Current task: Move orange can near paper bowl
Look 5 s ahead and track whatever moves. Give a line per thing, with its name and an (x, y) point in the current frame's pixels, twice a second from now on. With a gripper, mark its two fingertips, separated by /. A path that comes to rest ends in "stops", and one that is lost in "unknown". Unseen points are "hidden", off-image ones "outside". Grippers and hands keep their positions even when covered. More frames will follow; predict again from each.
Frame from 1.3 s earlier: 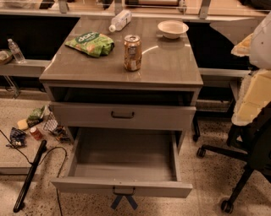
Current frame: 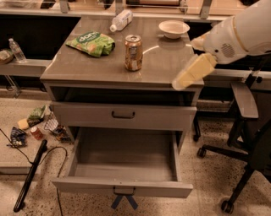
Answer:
orange can: (133, 53) (133, 53) (133, 53) (133, 53) (133, 53) (134, 51) (137, 46) (148, 39) (164, 33) (172, 32) (173, 32)
robot gripper: (176, 86)/(192, 43) (151, 64)/(169, 38) (141, 58)/(159, 37) (138, 59)/(154, 39) (131, 63)/(143, 45) (126, 64)/(136, 48) (129, 56)/(137, 45) (139, 47)/(146, 39) (155, 41)/(162, 34) (161, 39)/(169, 32) (161, 38)/(169, 30)

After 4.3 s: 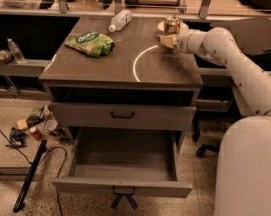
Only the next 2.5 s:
robot gripper: (161, 40)/(169, 32) (161, 38)/(169, 31) (161, 37)/(169, 30) (160, 35)/(170, 26) (158, 35)/(173, 22) (169, 28)/(183, 18)

